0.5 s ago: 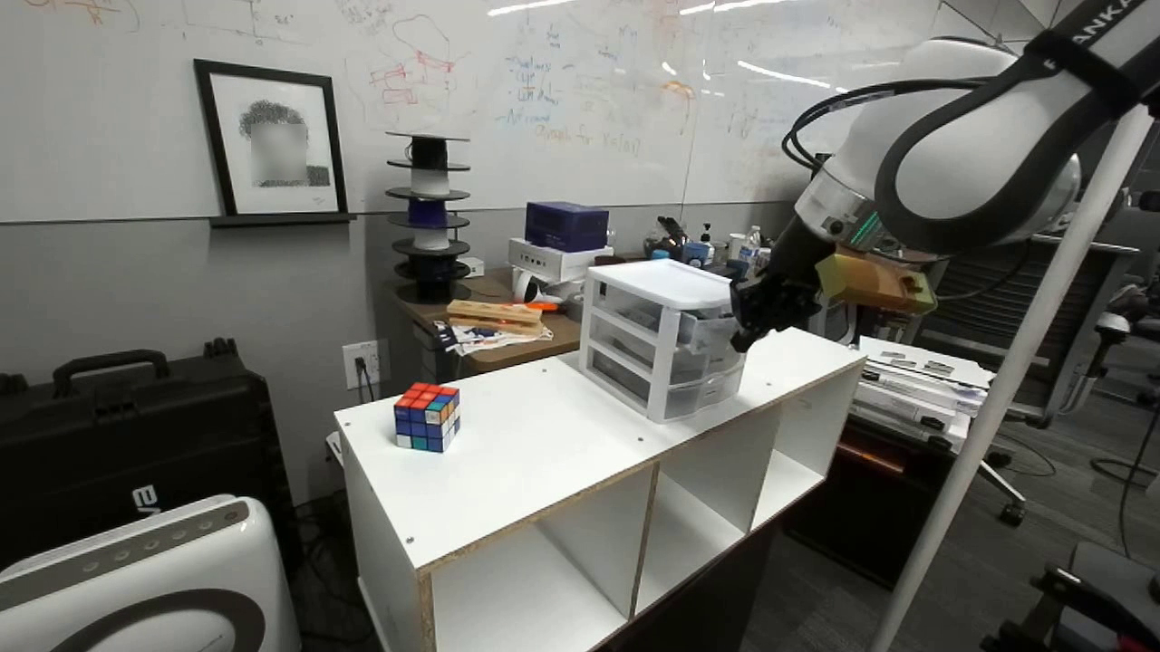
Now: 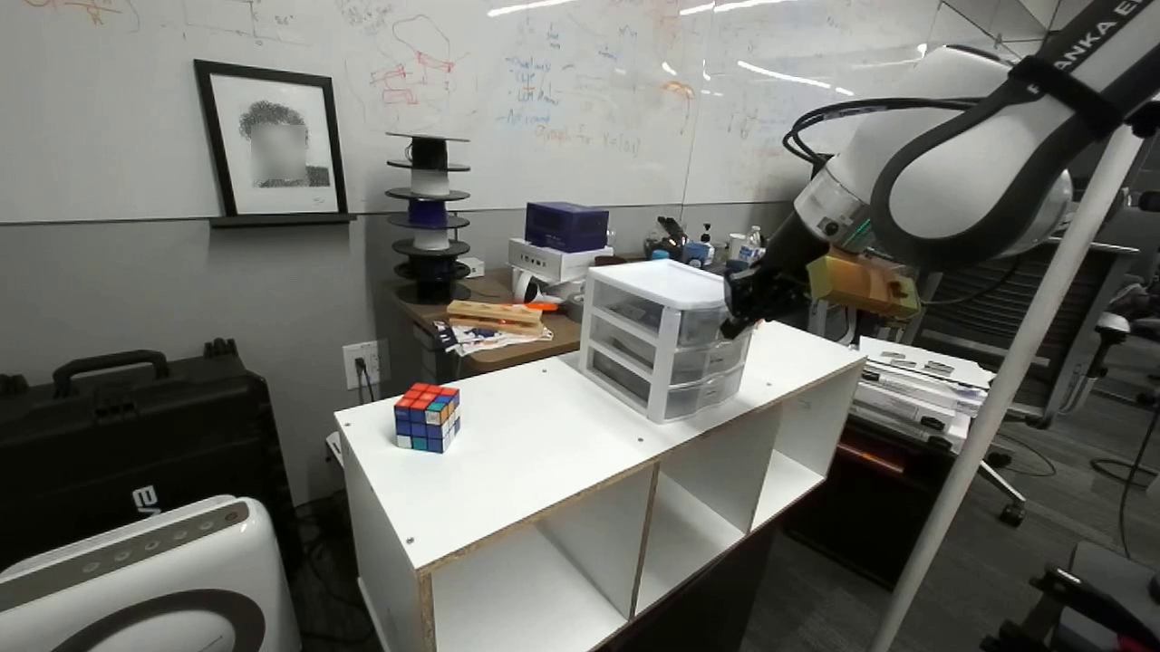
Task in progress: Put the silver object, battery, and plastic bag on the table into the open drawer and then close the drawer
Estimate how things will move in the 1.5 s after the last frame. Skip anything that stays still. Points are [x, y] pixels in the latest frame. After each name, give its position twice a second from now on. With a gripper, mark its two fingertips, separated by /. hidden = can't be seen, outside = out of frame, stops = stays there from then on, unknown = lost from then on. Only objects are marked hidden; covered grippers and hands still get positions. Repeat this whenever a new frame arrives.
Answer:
gripper: [726, 335]/[724, 335] [722, 335]/[720, 334] [725, 335]/[723, 335] [740, 248]/[738, 248]

